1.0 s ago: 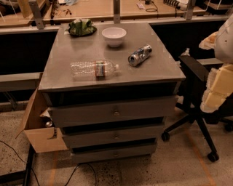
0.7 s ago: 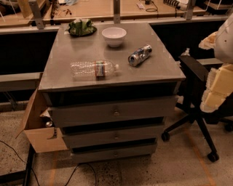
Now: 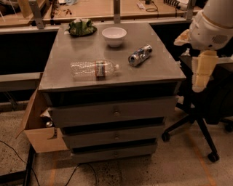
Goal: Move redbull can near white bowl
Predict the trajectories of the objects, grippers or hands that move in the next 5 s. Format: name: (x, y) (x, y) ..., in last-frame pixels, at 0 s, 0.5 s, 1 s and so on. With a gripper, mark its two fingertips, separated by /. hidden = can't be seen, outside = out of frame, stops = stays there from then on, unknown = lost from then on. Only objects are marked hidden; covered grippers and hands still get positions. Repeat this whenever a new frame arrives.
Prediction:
robot gripper: (174, 44)/(197, 90) (159, 39)/(183, 78) (158, 31)/(181, 71) (156, 30)/(179, 69) (153, 29)/(178, 67) (147, 31)/(174, 65) (134, 38)/(164, 64) (129, 46)/(155, 67) (130, 53)/(147, 68) (132, 54)/(146, 66) (130, 53)/(141, 64)

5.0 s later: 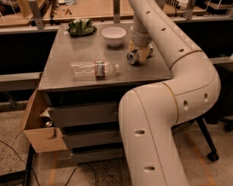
silver and blue redbull can: (140, 54) (141, 49) (143, 44) (144, 41) (145, 41) (143, 42) (138, 42) (132, 42) (127, 42) (123, 43) (116, 49)
robot gripper: (130, 53)/(141, 64) (132, 48)/(142, 59) (134, 43)/(142, 55) (135, 39)/(142, 53) (134, 39)/(142, 53) (133, 40)/(140, 54) (127, 40)/(134, 54) (122, 39)/(129, 53) (118, 39)/(125, 53) (115, 34)/(124, 54) (113, 22)/(129, 62)

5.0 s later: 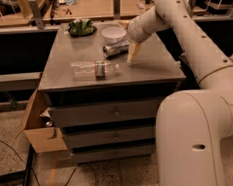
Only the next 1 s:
robot gripper: (113, 22)/(129, 62) (116, 18)/(132, 61) (123, 11)/(135, 56)

